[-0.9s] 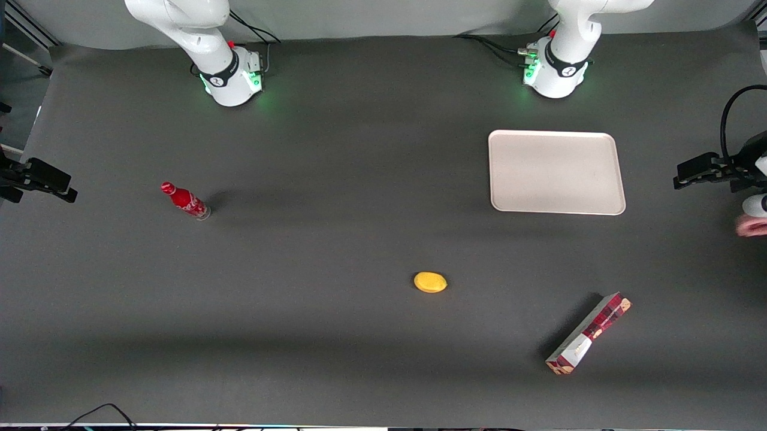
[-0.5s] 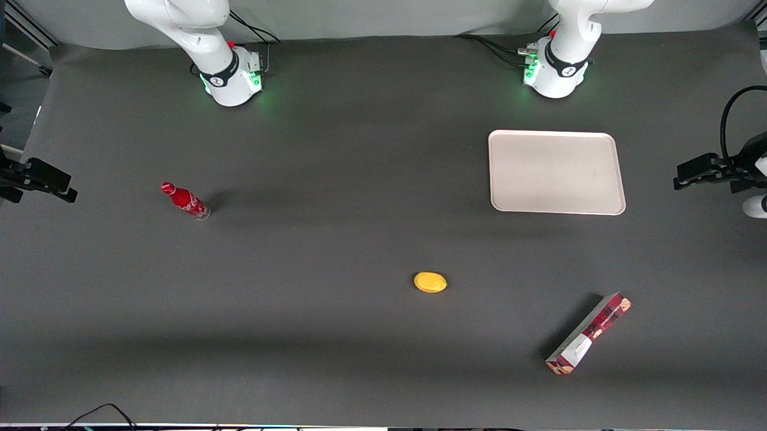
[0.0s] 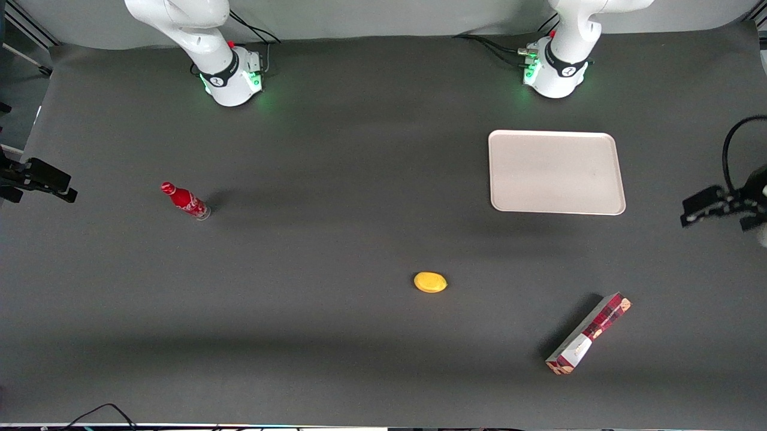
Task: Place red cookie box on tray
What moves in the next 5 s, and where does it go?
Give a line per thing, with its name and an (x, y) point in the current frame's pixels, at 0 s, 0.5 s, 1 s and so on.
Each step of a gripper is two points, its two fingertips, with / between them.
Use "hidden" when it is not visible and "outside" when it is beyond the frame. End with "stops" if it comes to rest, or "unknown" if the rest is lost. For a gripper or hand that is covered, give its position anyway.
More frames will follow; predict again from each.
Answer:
red cookie box: (588, 334) (588, 334) (588, 334) (589, 336) (622, 311) (680, 245) (693, 182) (642, 175) (616, 174) (611, 175) (609, 176)
gripper: (682, 223)/(737, 226) (610, 302)/(655, 313) (583, 326)/(621, 339) (586, 330)/(604, 336) (604, 320)/(606, 321) (684, 247)/(687, 248) (710, 169)/(713, 168) (634, 174)/(637, 173) (615, 169)/(617, 169) (611, 169)/(628, 169) (656, 172)/(698, 172)

